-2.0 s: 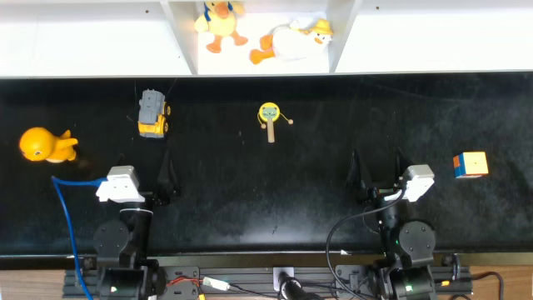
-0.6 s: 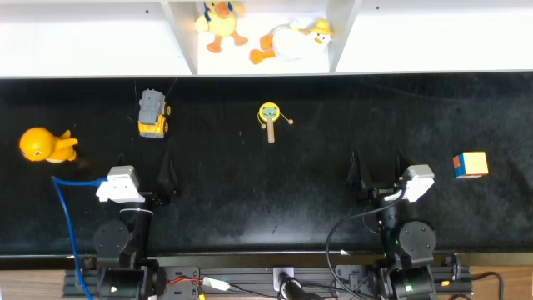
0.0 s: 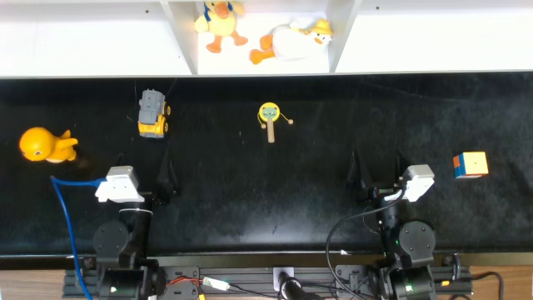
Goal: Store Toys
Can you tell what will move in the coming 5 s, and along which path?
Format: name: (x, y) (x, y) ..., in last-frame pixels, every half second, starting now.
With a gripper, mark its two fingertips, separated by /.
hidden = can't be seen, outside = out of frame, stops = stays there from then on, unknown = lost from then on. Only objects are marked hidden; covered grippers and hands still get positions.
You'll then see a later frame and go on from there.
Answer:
yellow rubber dinosaur toy: (47, 146) (47, 146) (47, 146) (47, 146) (47, 146) (47, 146) (47, 146) (47, 145) (43, 141) (44, 113) (47, 67)
robot's left gripper: (125, 152)/(167, 150) (77, 160)/(129, 148) outside/(58, 110) outside/(13, 126) outside/(38, 130) (17, 151)/(61, 139) (23, 149)/(67, 141) (17, 155)/(61, 145) (32, 147)/(51, 143) (31, 133)/(38, 131) (26, 60)/(33, 59)

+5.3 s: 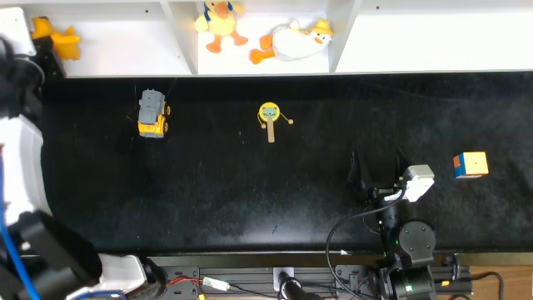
yellow rubber dinosaur toy: (49, 39) (53, 37) (57, 34) stops
robot's left gripper: (41, 40)/(47, 39) (47, 37)/(52, 36) (46, 35)/(65, 30) (35, 35)/(73, 25) (32, 34)/(73, 23) (30, 45)/(73, 32) (43, 86)/(89, 73) (118, 116)/(160, 109) (129, 127)/(169, 120) (134, 125)/(172, 119) (137, 122)/(158, 118)

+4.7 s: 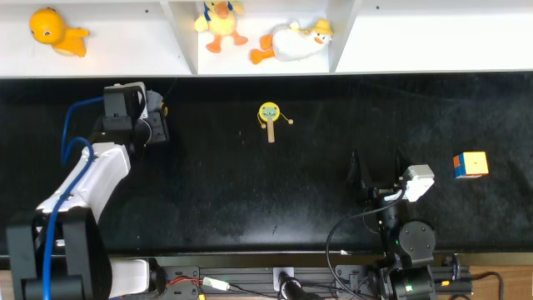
yellow and grey toy truck: (151, 114) (147, 112) (137, 88) (131, 53) (136, 40) (143, 36) stops
robot's left gripper: (137, 124)/(163, 120) (138, 121)/(159, 117) (128, 100)/(151, 95) (119, 60)/(143, 56) (128, 50)/(150, 47) (126, 42)/(157, 38) (124, 49)/(163, 44) (113, 68)/(155, 61) (100, 122)/(148, 113) (94, 142)/(144, 133) (92, 138)/(142, 130)

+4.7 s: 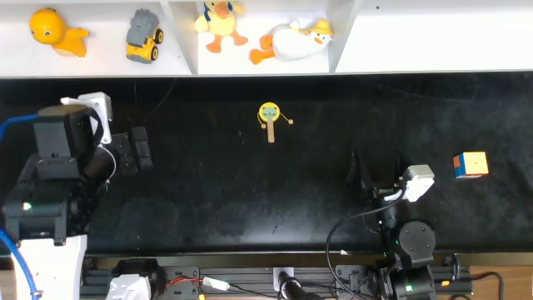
robot's left gripper: (97, 144)/(146, 135) (94, 142)/(143, 134) (116, 156)/(156, 149) stops
robot's right gripper: (355, 151)/(396, 149) (355, 151)/(396, 149) (355, 151)/(396, 149) (355, 151)/(396, 149) (355, 151)/(396, 149) (355, 151)/(396, 149) (355, 151)/(396, 149) (338, 160)/(367, 155) (331, 136)/(369, 135) (266, 121)/(308, 109) (251, 138)/(290, 132)

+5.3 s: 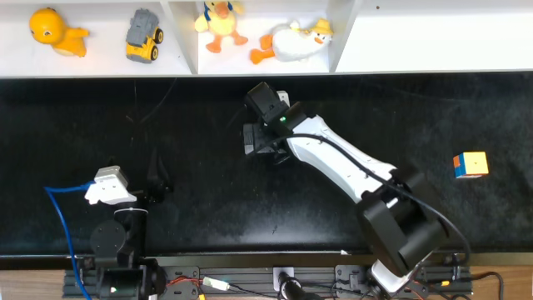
yellow rattle drum: hidden hidden hidden hidden hidden hidden (411, 64) (391, 43) (381, 32) (379, 38) (379, 39)
robot's right gripper: (254, 144)/(292, 139) (251, 136)/(286, 131) (267, 134)/(276, 132) (266, 135)/(270, 134) (293, 142)/(298, 142) (364, 127)/(370, 128) (402, 83)/(407, 84) (386, 58)/(391, 58) (374, 46)/(380, 46) (357, 58)/(397, 57) (437, 101)/(479, 131)

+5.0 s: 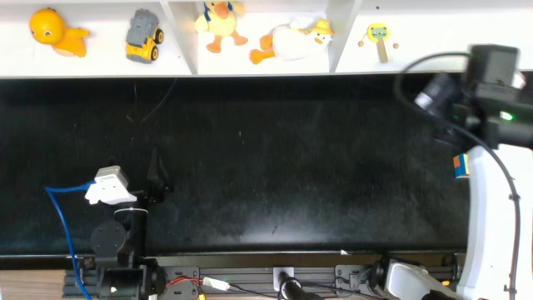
multicolored puzzle cube: (471, 165) (471, 165) (471, 165) (471, 165) (470, 166) (482, 138) (485, 91) (476, 61) (465, 38) (459, 31) (457, 35)
robot's right gripper: (437, 101)/(479, 131) (481, 148)/(496, 191) (483, 139)/(493, 181) (468, 152)/(477, 182) (467, 158)/(476, 177) (490, 128)/(506, 146) (478, 89)/(501, 101) (453, 58)/(477, 59) (456, 28)/(479, 26) (448, 26)/(469, 27) (437, 46)/(477, 52)

